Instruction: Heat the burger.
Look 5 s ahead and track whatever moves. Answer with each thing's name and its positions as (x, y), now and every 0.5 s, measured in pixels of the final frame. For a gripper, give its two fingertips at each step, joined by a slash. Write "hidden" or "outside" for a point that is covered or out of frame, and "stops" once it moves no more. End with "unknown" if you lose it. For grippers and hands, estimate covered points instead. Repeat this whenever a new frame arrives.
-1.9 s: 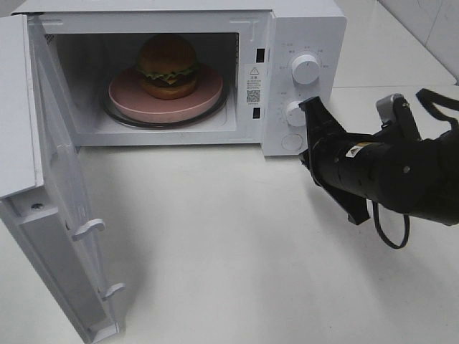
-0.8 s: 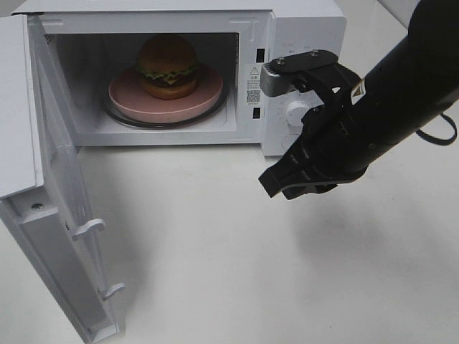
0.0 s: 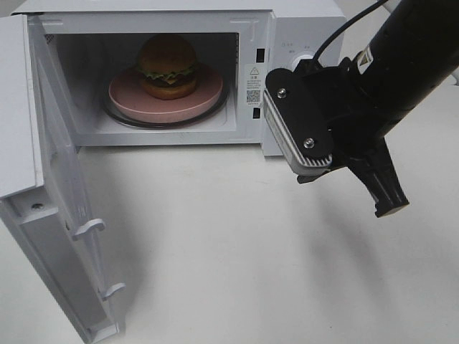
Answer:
right gripper: (298, 180)/(321, 181) (296, 168)/(322, 170) (280, 164)/(305, 171) (240, 157)/(259, 163) (205, 147)/(217, 154) (184, 131)/(189, 145) (175, 122)/(178, 140) (171, 115)/(176, 136) (171, 115)/(175, 125) (168, 122)/(171, 131) (168, 122)/(172, 131)

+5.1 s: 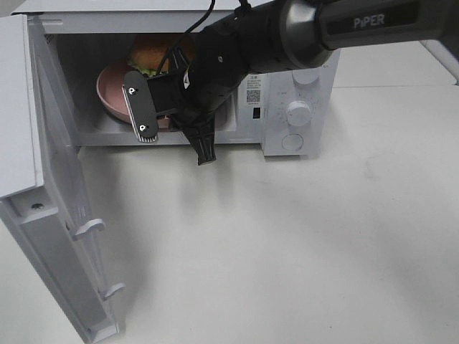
pink plate: (156, 93) (166, 103) (186, 116) (214, 131) (242, 146) (272, 151) (301, 151) (339, 160) (386, 165) (431, 166) (458, 170)
burger: (162, 62) (169, 70) (190, 80) (220, 93) (249, 105) (279, 108) (307, 106) (342, 112) (387, 116) (430, 118) (458, 128)
right gripper: (169, 119)/(173, 128) (189, 137)/(193, 147) (214, 156)/(218, 166) (242, 176)/(247, 185) (270, 195)/(275, 204) (306, 202)/(311, 213) (336, 204)/(342, 218) (372, 219)/(379, 235) (415, 228)/(421, 246) (447, 229)/(452, 249) outside

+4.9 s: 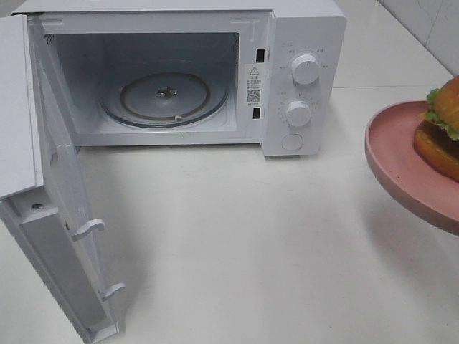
pink plate: (458, 171) (458, 168) (458, 189) (458, 214) (458, 236) (458, 251) (458, 256) stops
right gripper: outside outside outside (458, 254)/(458, 269) (458, 261)/(453, 272) (446, 274)/(440, 284) (438, 276)/(426, 291) (437, 272)/(412, 290) (444, 264)/(412, 279) (454, 276)/(425, 294) (458, 267)/(442, 280)

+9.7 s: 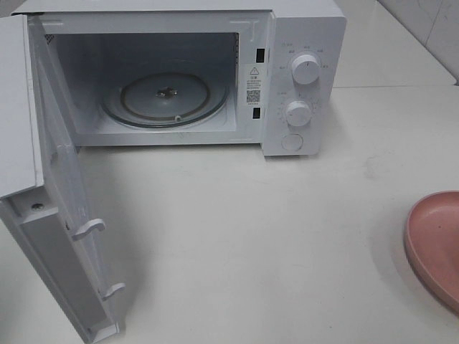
white microwave door: (52, 176) (52, 176) (52, 176) (52, 176) (84, 160) (118, 136) (146, 102) (146, 91) (146, 89) (146, 86) (146, 85)
left gripper: outside outside outside outside outside (73, 113)/(76, 120) (115, 98)/(118, 105) (164, 82)/(168, 88) (195, 77)/(200, 82) (213, 80)/(219, 85) (213, 74)/(222, 79)

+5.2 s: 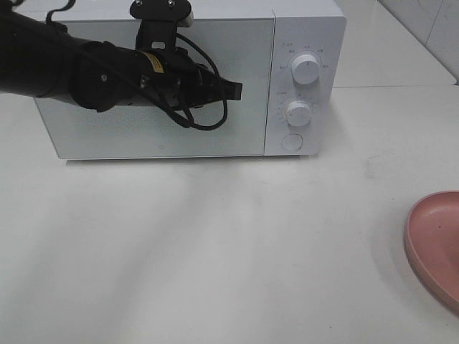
left gripper: (202, 70)/(214, 77) (237, 95)/(250, 100) (127, 168)/(199, 196) (83, 181)/(159, 207) (38, 173)/(119, 188) outside outside outside outside outside outside

